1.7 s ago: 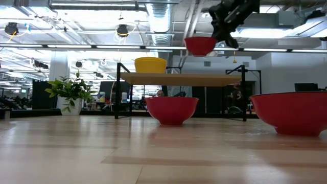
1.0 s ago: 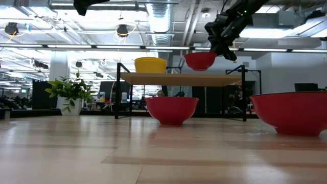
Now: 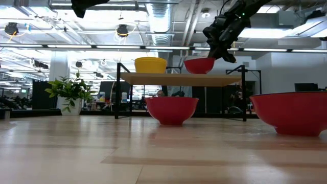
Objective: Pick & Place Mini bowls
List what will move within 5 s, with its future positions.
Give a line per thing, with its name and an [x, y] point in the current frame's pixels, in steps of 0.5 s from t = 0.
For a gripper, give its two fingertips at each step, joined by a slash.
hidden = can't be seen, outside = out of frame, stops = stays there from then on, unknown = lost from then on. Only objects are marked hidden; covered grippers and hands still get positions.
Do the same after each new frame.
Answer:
robot's left gripper: outside outside outside outside outside outside outside outside outside outside [98, 5]/outside
robot's right gripper: [206, 62]/[206, 62] [206, 61]/[206, 61] [205, 61]/[205, 61] [205, 61]/[205, 61] [206, 62]/[206, 62] [206, 62]/[208, 65] [208, 63]/[212, 67] [211, 62]/[215, 66] [225, 40]/[228, 44] [257, 8]/[259, 15] [290, 36]/[294, 43]

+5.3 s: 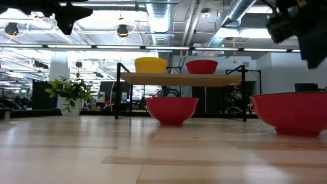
red bowl: [298, 112] [298, 112] [298, 112] [298, 112] [296, 112] [293, 112] [282, 99] [252, 63] [233, 57] [274, 100] [281, 111]
robot's right gripper: [308, 62]/[313, 70] [315, 93]/[322, 99] [311, 103]/[319, 110] [312, 104]/[318, 109] [313, 105]/[315, 107] [310, 105]/[310, 105] [296, 84]/[296, 84] [267, 51]/[267, 51] [237, 26]/[237, 26] [234, 25]/[234, 25] [273, 42]/[273, 42]

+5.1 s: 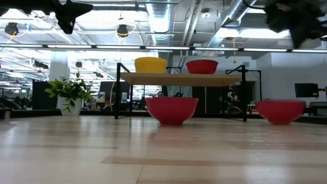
robot's right gripper: [297, 48]/[297, 48] [306, 66]/[309, 67] [294, 79]/[304, 81] [292, 81]/[307, 83] [297, 84]/[312, 84] [281, 92]/[295, 93] [278, 96]/[291, 97] [293, 92]/[307, 93] [286, 106]/[298, 109] [297, 108]/[310, 110] [302, 110]/[304, 110]

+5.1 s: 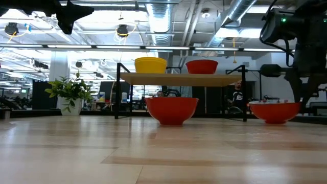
red bowl: [274, 111] [290, 105] [289, 94] [246, 31] [226, 30] [206, 29] [198, 43] [200, 50] [200, 52] [200, 48] [205, 40]
robot's right gripper: [302, 109]/[303, 109] [318, 95]/[318, 95] [320, 84]/[320, 84] [269, 38]/[269, 38] [231, 12]/[231, 12] [215, 28]/[215, 28] [209, 45]/[209, 45] [212, 50]/[212, 50] [212, 51]/[212, 51] [210, 45]/[210, 45] [220, 42]/[220, 42]

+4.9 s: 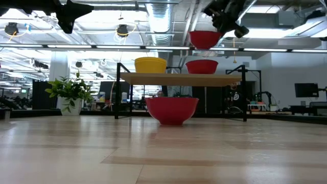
red bowl: [205, 40] [208, 42] [204, 52] [204, 58] [203, 59] [201, 63] [202, 65] stops
robot's right gripper: [217, 39]/[217, 39] [224, 41]/[224, 41] [215, 54]/[215, 54] [216, 57]/[216, 57] [215, 58]/[215, 58] [213, 63]/[213, 63] [214, 62]/[214, 63] [212, 61]/[216, 64] [211, 51]/[215, 54] [211, 51]/[212, 52] [212, 56]/[212, 56]

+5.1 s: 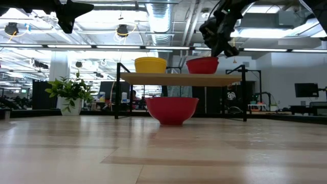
robot's right gripper: [212, 57]/[212, 58] [212, 59]/[212, 59] [213, 60]/[213, 60] [213, 60]/[213, 60] [213, 61]/[213, 61] [211, 59]/[211, 59] [199, 48]/[199, 48] [191, 57]/[191, 57] [192, 59]/[192, 59] [197, 22]/[197, 22] [205, 4]/[205, 4]

